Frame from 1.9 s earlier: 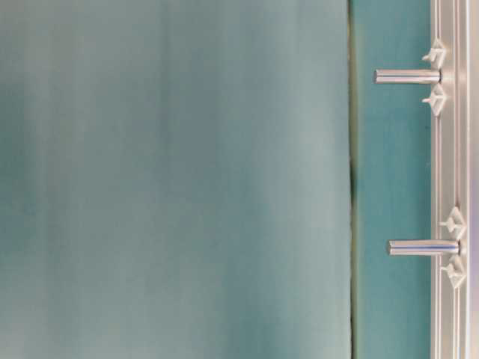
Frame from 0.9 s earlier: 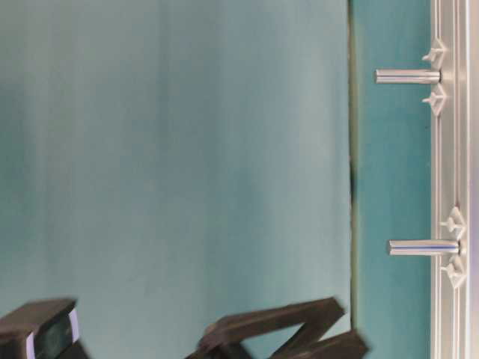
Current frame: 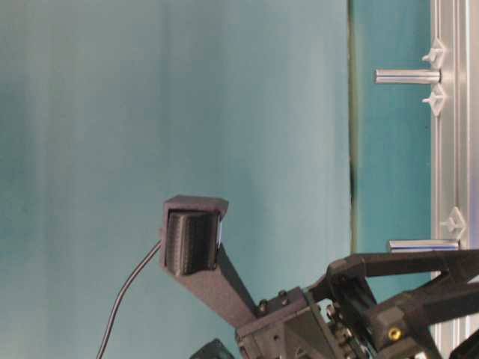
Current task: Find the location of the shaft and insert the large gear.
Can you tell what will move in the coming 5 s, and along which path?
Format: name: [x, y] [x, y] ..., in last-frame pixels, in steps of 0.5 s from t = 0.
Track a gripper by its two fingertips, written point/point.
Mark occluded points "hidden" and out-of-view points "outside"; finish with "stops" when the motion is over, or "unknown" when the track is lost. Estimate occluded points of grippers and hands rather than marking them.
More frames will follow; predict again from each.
large blue gear: hidden hidden hidden hidden hidden [478, 247] [433, 217] [359, 158] [355, 97] [376, 79] [375, 68]
black robot gripper: [478, 292]/[478, 256] [478, 289]/[478, 257] [478, 289]/[478, 260] [478, 283]/[478, 261] [478, 274]/[478, 261] [478, 268]/[478, 254] [428, 226]/[413, 215] [352, 160]/[336, 156] [350, 94]/[337, 94] [374, 74]/[360, 76] [371, 60]/[358, 63]

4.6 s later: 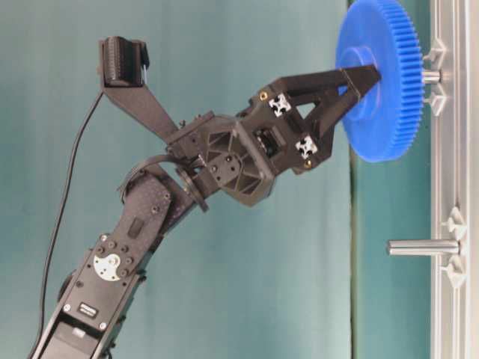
large blue gear: [379, 78] [374, 65] [369, 69] [373, 65] [374, 68] [373, 75] [373, 76] [372, 75] [372, 74] [386, 74] [425, 75]
black robot gripper: [377, 73]/[363, 75] [369, 56]/[357, 60] [365, 62]/[353, 65] [370, 55]/[357, 60] [371, 59]/[358, 63] [369, 68]/[357, 71] [369, 69]/[356, 72] [365, 66]/[353, 70] [364, 61]/[353, 66] [371, 58]/[357, 64] [356, 57]/[339, 66]

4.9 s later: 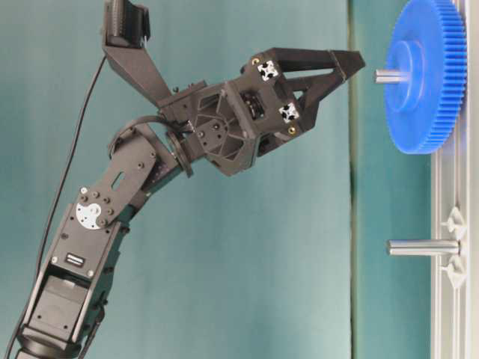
black robot gripper: [363, 58]/[347, 67] [325, 51]/[310, 58] [273, 120]/[262, 121] [221, 188]/[216, 184] [216, 237]/[209, 231] [212, 274]/[204, 267] [212, 274]/[205, 267] [213, 274]/[206, 267] [216, 275]/[207, 267] [218, 275]/[210, 267] [221, 275]/[213, 268]

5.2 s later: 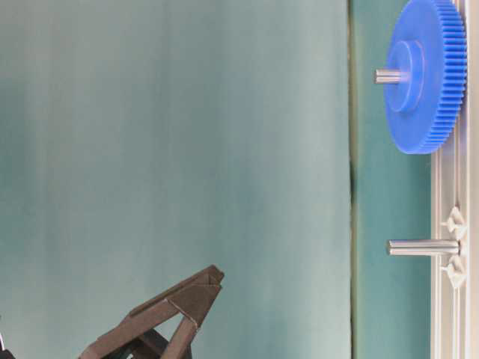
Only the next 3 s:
black robot gripper: [222, 275]/[214, 268] [226, 275]/[217, 267] [228, 274]/[220, 266] [229, 275]/[221, 267] [231, 276]/[223, 268] stops

